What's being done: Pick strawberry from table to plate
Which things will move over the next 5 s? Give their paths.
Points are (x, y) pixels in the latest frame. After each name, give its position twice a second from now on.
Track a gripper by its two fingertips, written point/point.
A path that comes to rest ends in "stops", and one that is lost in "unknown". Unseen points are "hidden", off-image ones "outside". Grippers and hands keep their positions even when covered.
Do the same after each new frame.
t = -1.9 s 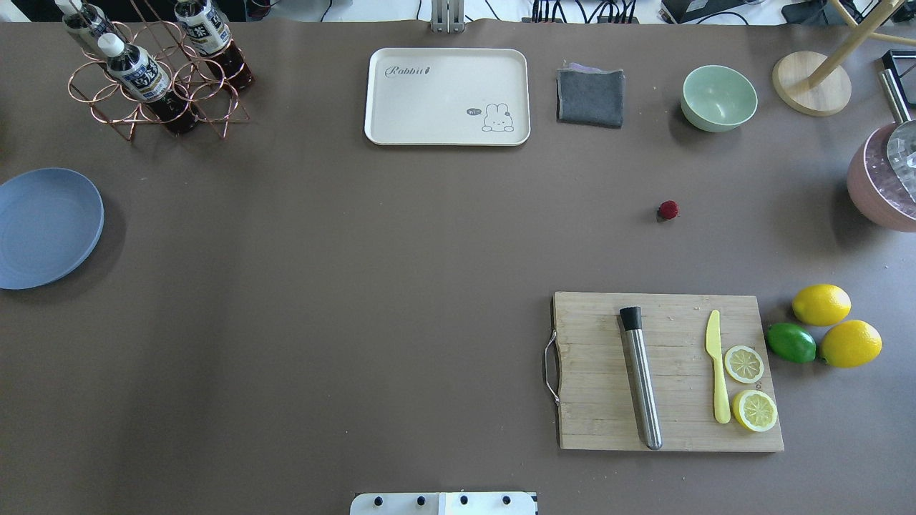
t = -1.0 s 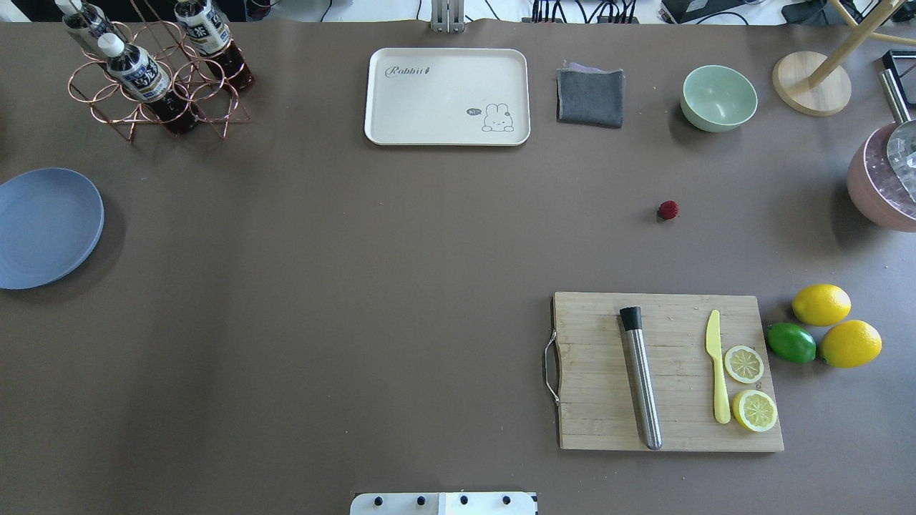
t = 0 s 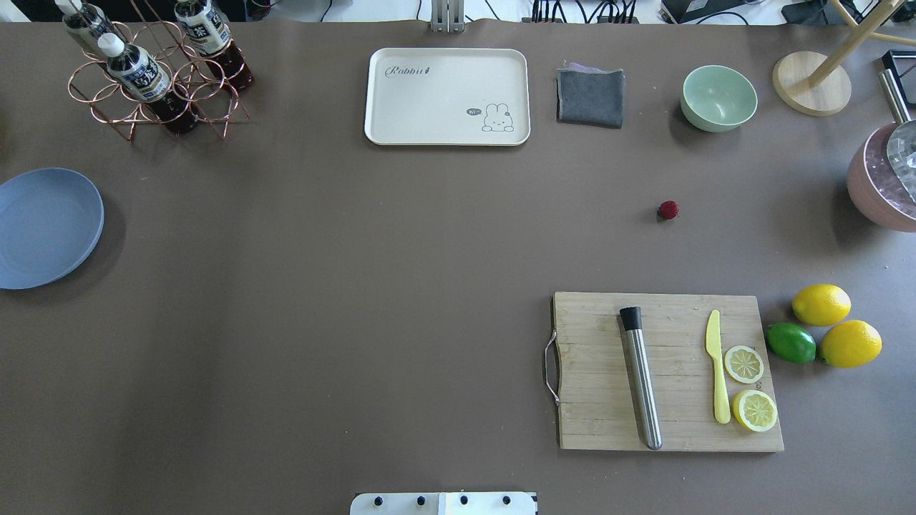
robot's left gripper: outside outside outside outside outside outside outside outside outside outside outside/(16, 218)
robot's right gripper: outside outside outside outside outside outside outside outside (912, 151)/outside (881, 141)/outside (874, 137)/outside

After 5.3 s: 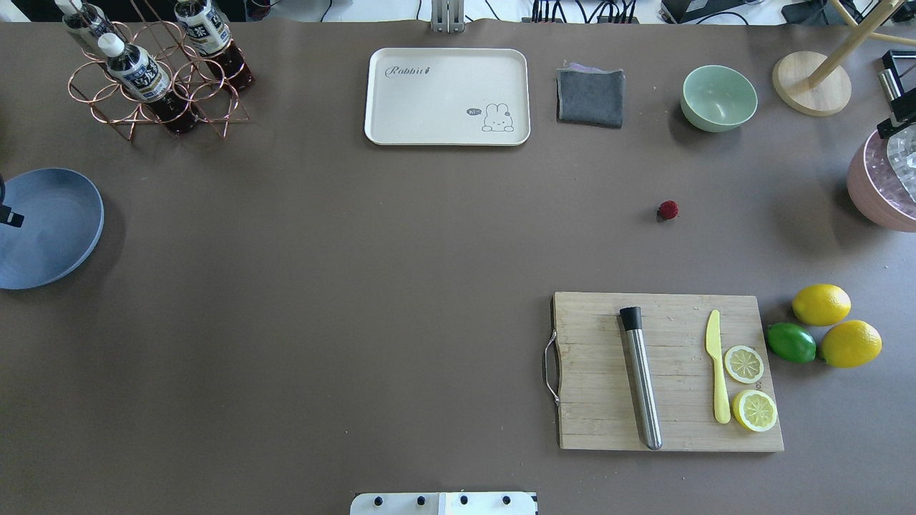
blue plate: (32, 229) (32, 229) (32, 232) (45, 216) (72, 186) (103, 172) (217, 196) (326, 194) (389, 221) (445, 264) (457, 273)
robot's left gripper: outside/(19, 222) outside/(14, 227) outside outside (10, 170)/(12, 170) (80, 183)/(82, 182) (172, 211)/(174, 210) (263, 212)/(265, 211) (345, 261)/(347, 260) (385, 291)/(388, 290) (396, 293)/(398, 292)
robot's right gripper: (874, 135)/outside (874, 132)/outside (873, 132)/outside (873, 133)/outside (870, 135)/outside (841, 137)/(897, 137) (797, 137)/(853, 138) (712, 162)/(763, 166) (688, 181)/(739, 185) (675, 192)/(725, 196) (669, 199)/(720, 202)

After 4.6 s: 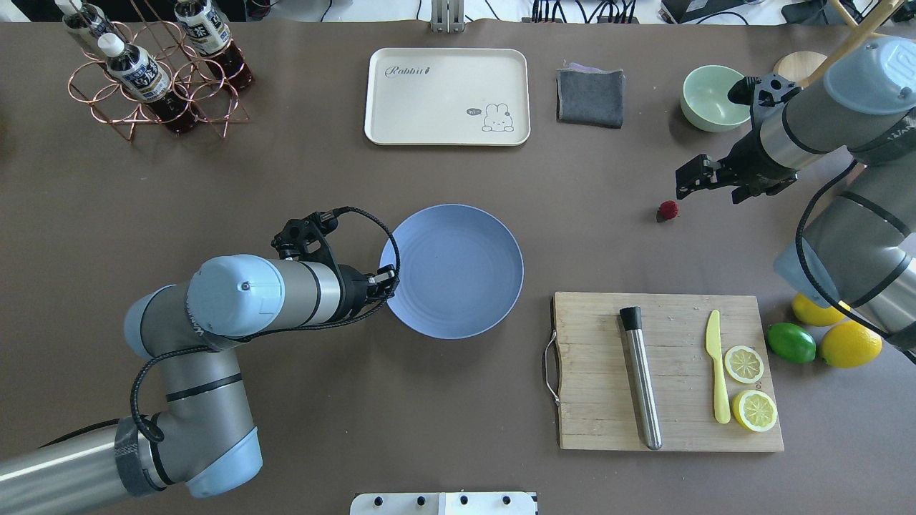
red strawberry: (668, 210) (668, 210) (668, 210) (668, 210) (667, 209) (665, 205) (663, 202) (637, 185) (571, 226) (524, 261) (494, 275)
robot's left gripper: (389, 291)/(391, 290) (396, 293)/(398, 292) (388, 292)/(398, 287) (361, 284)/(404, 263) (344, 266)/(390, 241) (342, 261)/(389, 237) (332, 246)/(379, 221) (273, 212)/(323, 195) (173, 200)/(226, 199) (110, 197)/(162, 200) (67, 199)/(118, 199)
robot's right gripper: (674, 194)/(724, 197) (669, 199)/(719, 202) (664, 201)/(714, 204) (645, 196)/(695, 197) (638, 196)/(686, 197) (645, 201)/(684, 201) (649, 198)/(665, 198) (613, 177)/(629, 178) (555, 213)/(572, 215) (514, 256)/(531, 258) (482, 265)/(499, 266)

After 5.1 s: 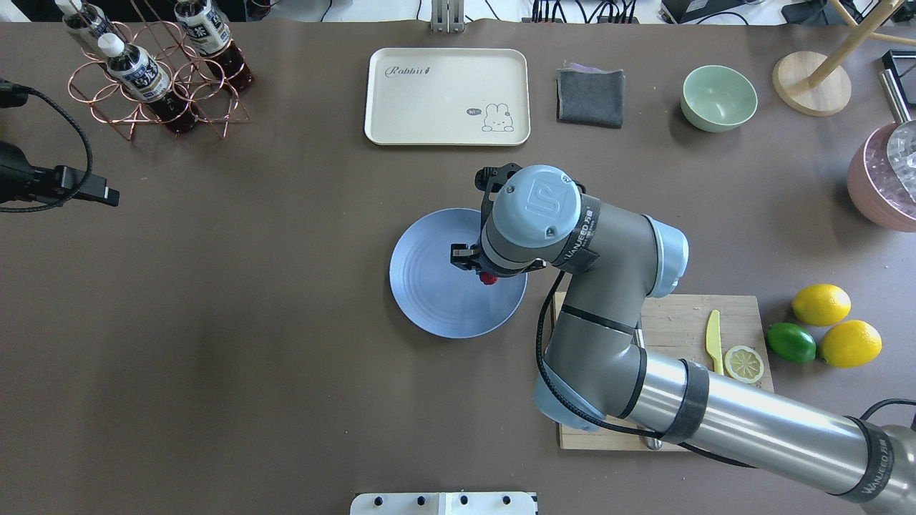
red strawberry: (488, 276) (478, 280) (469, 283) (461, 286) stops
robot's left gripper: (64, 199)/(115, 199) (39, 188)/(91, 194) (30, 185)/(83, 191) (29, 184)/(81, 191) (30, 183)/(82, 190) (27, 182)/(79, 188) outside/(39, 180) outside outside outside outside
robot's right gripper: (477, 266)/(494, 267) (466, 271)/(483, 271) (458, 277)/(475, 277) (450, 278)/(468, 278) (447, 278)/(465, 278) (428, 267)/(477, 271) (467, 226)/(521, 232) (616, 186)/(667, 180) (810, 165)/(859, 155) outside outside

